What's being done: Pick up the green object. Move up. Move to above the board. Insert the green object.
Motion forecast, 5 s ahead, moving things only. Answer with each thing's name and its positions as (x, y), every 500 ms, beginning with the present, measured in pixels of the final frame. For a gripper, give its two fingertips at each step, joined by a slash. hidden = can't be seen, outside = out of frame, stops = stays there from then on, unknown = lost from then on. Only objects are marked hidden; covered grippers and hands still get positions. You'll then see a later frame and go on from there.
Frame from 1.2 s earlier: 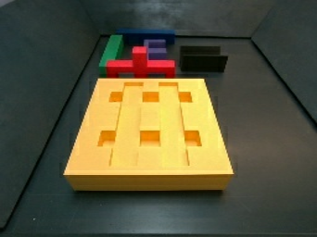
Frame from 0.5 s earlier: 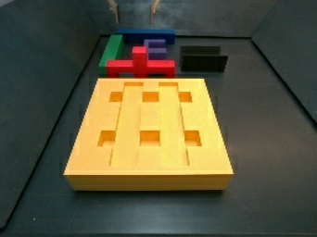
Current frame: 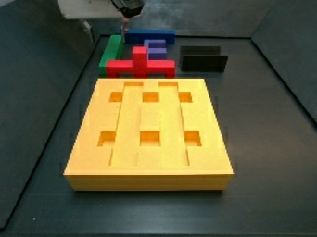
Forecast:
green rectangular bar: (112, 55) (112, 55) (107, 55) (105, 54) (105, 54) (103, 43) (100, 24) hidden hidden hidden hidden
robot gripper: (92, 42)/(123, 43) (98, 49)/(128, 49) (101, 53)/(115, 53) (99, 52)/(114, 52) (99, 52)/(113, 52) (96, 41)/(111, 41) (92, 22)/(109, 23) outside outside outside outside

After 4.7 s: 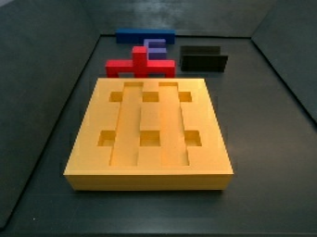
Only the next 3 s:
green rectangular bar: hidden hidden (142, 14) (138, 50) (134, 77) (129, 97) (125, 114)
robot gripper: outside outside (125, 20)/(158, 21) (123, 50)/(155, 51) (120, 73)/(150, 74) (116, 93)/(144, 94) (113, 108)/(140, 109)

